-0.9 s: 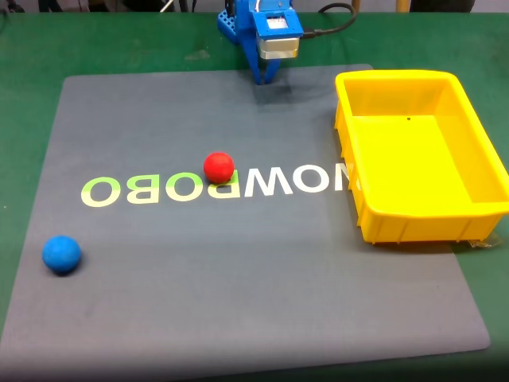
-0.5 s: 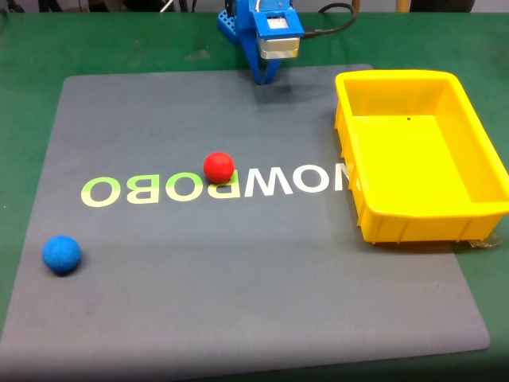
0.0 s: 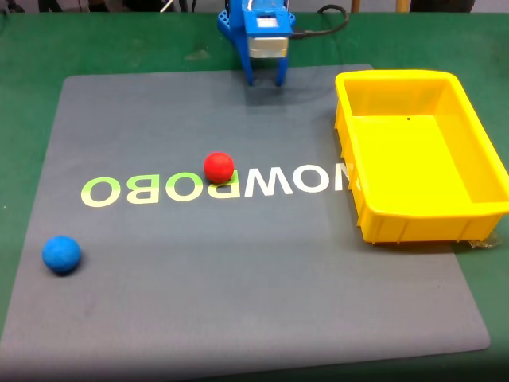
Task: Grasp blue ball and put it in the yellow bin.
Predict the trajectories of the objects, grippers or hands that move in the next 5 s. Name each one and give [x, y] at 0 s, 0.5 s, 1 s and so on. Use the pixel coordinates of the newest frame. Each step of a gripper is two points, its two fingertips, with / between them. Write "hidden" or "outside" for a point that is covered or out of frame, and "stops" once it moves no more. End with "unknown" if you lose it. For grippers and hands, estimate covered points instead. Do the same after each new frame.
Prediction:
blue ball: [61, 254] [61, 254] [61, 254] [61, 254] [61, 254] [61, 254] [61, 254] [49, 250] [50, 249] [76, 213] [243, 152]
blue robot gripper: [251, 84]/[279, 84] [195, 38]/[258, 45] [119, 105]/[186, 118] [70, 175]/[137, 190] [53, 217]/[119, 236] [42, 231]/[107, 253] [31, 246]/[95, 271] [37, 247]/[63, 264] [37, 247]/[64, 263] [64, 209]/[92, 226] [227, 156]/[263, 158]

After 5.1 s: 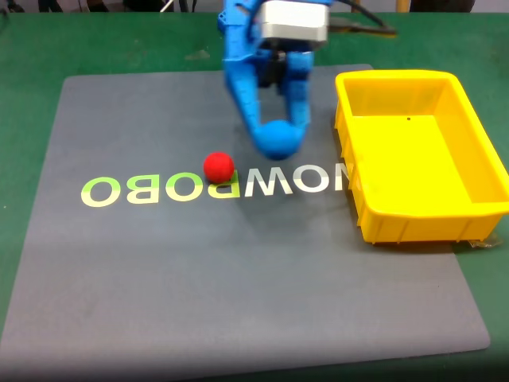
blue ball: [277, 140] [405, 108] [429, 112] [414, 157] [429, 135] stops
blue robot gripper: [259, 145]/[297, 145] [388, 120]/[421, 110] [416, 115]/[446, 100] [414, 111]/[457, 96] [374, 62]/[418, 50] [268, 67]/[277, 66] [255, 83]/[264, 83] [251, 84]/[259, 83] stops

